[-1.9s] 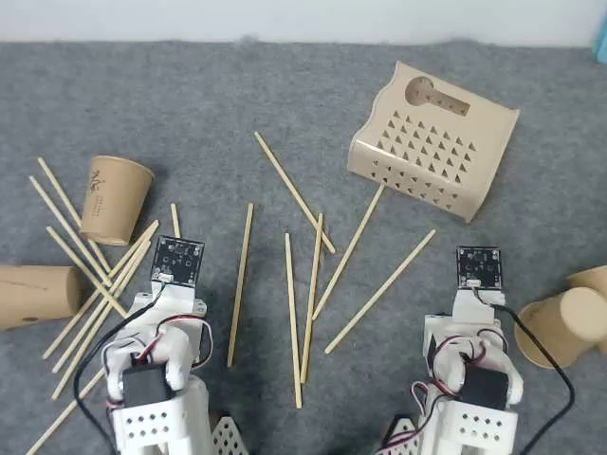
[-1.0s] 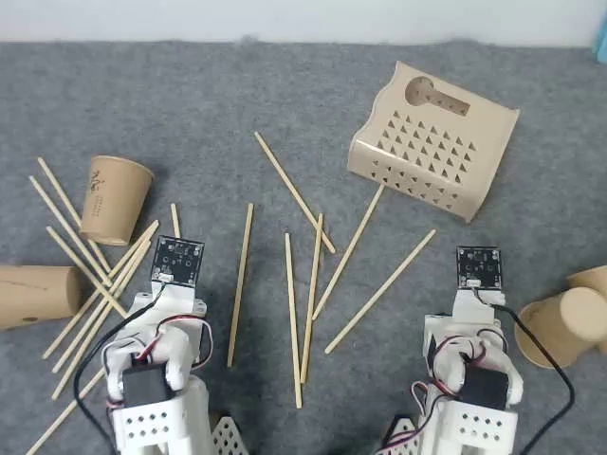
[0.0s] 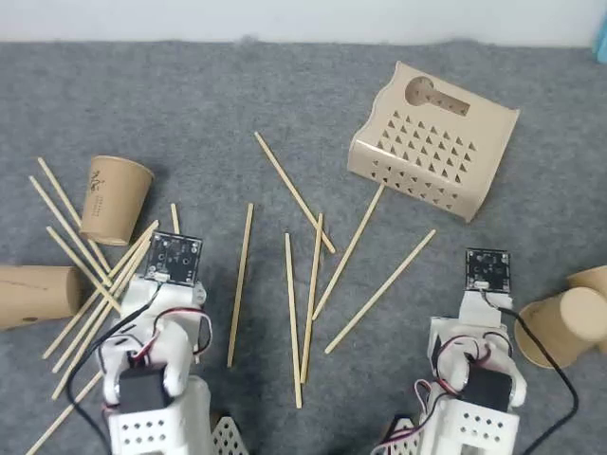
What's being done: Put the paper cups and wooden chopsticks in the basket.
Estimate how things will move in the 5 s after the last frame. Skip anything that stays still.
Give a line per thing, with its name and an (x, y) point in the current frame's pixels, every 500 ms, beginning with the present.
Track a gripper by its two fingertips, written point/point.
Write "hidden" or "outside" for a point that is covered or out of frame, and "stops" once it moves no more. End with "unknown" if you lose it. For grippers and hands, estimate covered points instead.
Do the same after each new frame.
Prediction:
beige plastic basket: (433, 142) (433, 142) (433, 142) (433, 142) (433, 141) (433, 139) (424, 139) (388, 159) (356, 189) stops
wooden chopstick: (295, 192) (295, 192) (295, 192) (295, 192) (295, 192) (295, 192) (295, 192) (289, 197) (281, 203) stops
wooden chopstick: (349, 251) (349, 251) (349, 251) (349, 251) (349, 251) (349, 251) (346, 254) (346, 281) (351, 317) stops
wooden chopstick: (312, 299) (312, 299) (312, 299) (312, 299) (312, 299) (312, 299) (312, 299) (307, 300) (298, 303) stops
left gripper: (179, 298)/(189, 299) (183, 264)/(198, 262) (176, 249)/(206, 247) (170, 261)/(210, 257) (167, 268)/(207, 262) (163, 266)/(201, 261) stops
right gripper: (462, 318)/(471, 319) (491, 303)/(501, 307) (512, 267)/(522, 271) (521, 233)/(532, 237) (515, 206)/(525, 209) (501, 175)/(511, 179) (487, 158)/(496, 162) (449, 180)/(459, 183) (405, 215)/(414, 216) (406, 211)/(415, 211) (426, 220)/(435, 220)

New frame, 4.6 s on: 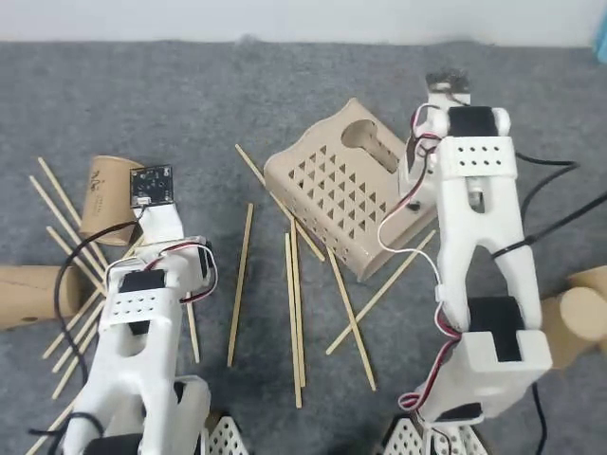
beige plastic basket: (356, 189) (356, 189) (356, 189) (356, 189) (369, 196) (381, 203) (393, 207) (400, 208) (396, 204) stops
wooden chopstick: (381, 292) (381, 292) (381, 292) (381, 292) (388, 299) (395, 305) (405, 314) (412, 320) stops
left gripper: (161, 265)/(197, 260) (161, 265)/(197, 260) (175, 223)/(209, 222) (232, 186)/(266, 188) (256, 185)/(287, 188) (276, 185)/(306, 189) (287, 190)/(317, 195) (293, 193)/(324, 199) (307, 194)/(338, 200) (345, 199)/(376, 209) (281, 161)/(311, 161)
right gripper: (414, 203)/(423, 203) (429, 224)/(438, 224) (453, 269)/(463, 270) (452, 279)/(462, 280) (453, 278)/(462, 279) (457, 277)/(466, 278) (475, 269)/(485, 272) (487, 251)/(496, 255) (484, 247)/(493, 251) (493, 254)/(503, 259) (493, 235)/(503, 241)

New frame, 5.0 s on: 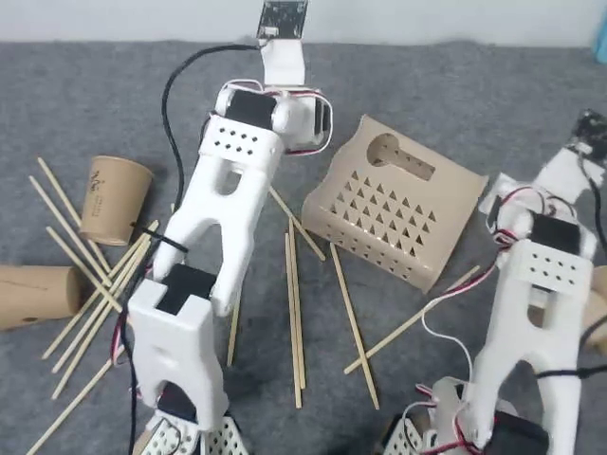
beige plastic basket: (393, 203) (393, 203) (388, 200) (384, 198) (388, 197) (395, 196) (403, 196) (423, 197) (470, 195) (475, 199) (477, 201)
left gripper: (281, 161)/(311, 161) (281, 169)/(309, 169) (282, 176)/(308, 176) (283, 180)/(309, 180) (289, 181)/(315, 182) (297, 184)/(323, 186) (307, 185)/(333, 188) (329, 186)/(355, 190) (363, 185)/(389, 191) (303, 161)/(331, 163) (259, 168)/(287, 167)
right gripper: (493, 235)/(503, 241) (477, 236)/(486, 241) (465, 236)/(474, 241) (464, 235)/(474, 240) (465, 233)/(475, 237) (463, 228)/(472, 232) (464, 227)/(474, 231) (480, 235)/(490, 239) (525, 252)/(535, 257) (554, 249)/(563, 255) (547, 238)/(560, 239)

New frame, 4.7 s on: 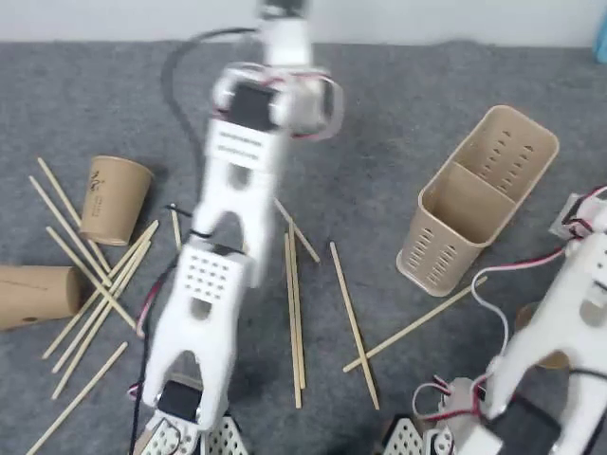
beige plastic basket: (477, 201) (477, 201) (477, 201) (477, 201) (471, 201) (440, 193) (414, 160) (400, 153) (391, 149) stops
left gripper: (279, 152)/(307, 152) (245, 179)/(273, 177) (212, 205)/(239, 202) (178, 232)/(205, 227) (179, 233)/(206, 227) (182, 232)/(208, 225) (181, 231)/(207, 223) (182, 233)/(208, 224) (183, 234)/(209, 227) (183, 237)/(209, 231) (183, 239)/(209, 233)
right gripper: (565, 248)/(575, 255) (535, 231)/(549, 228) (505, 213)/(524, 201) (474, 195)/(499, 174) (468, 188)/(485, 175) (448, 166)/(456, 165) (425, 148)/(432, 149) (405, 141)/(414, 141) (427, 152)/(442, 150) (514, 190)/(536, 188) (571, 305)/(598, 300)

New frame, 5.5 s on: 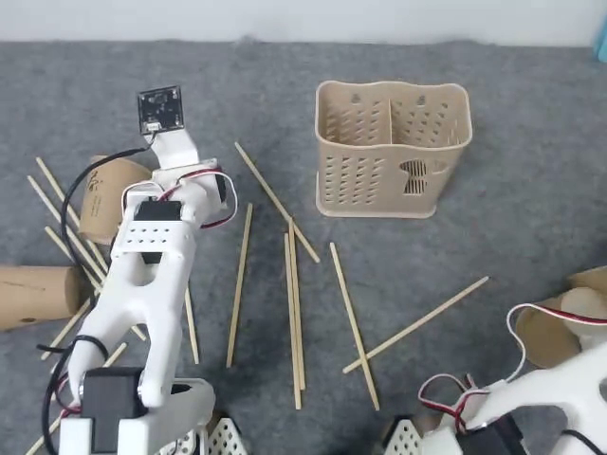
brown paper cup: (563, 328) (554, 300) (530, 253) (524, 246) (529, 246) (531, 251) (522, 263) (517, 252) (513, 245) (513, 245) (503, 249)
right gripper: (590, 358)/(605, 356) (571, 328)/(597, 327) (541, 289)/(572, 286) (536, 286)/(578, 269) (534, 275)/(582, 256) (547, 270)/(580, 265) (549, 265)/(567, 263) (546, 252)/(559, 253) (543, 248)/(552, 250) (540, 256)/(548, 258) (531, 259)/(539, 263)

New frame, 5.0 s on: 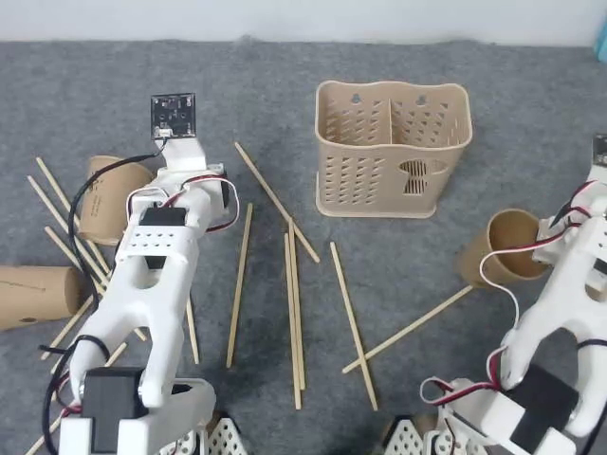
brown paper cup: (503, 249) (494, 242) (500, 246) (538, 210) (526, 78) (452, 76) (433, 97) (428, 111) (427, 121) (426, 127) (426, 127)
right gripper: (531, 259)/(539, 263) (517, 247)/(525, 251) (519, 250)/(527, 254) (560, 213)/(567, 217) (560, 97)/(568, 100) (481, 95)/(488, 97) (462, 107)/(469, 109) (454, 121)/(472, 123) (522, 167)/(544, 172) (574, 199)/(598, 207) outside

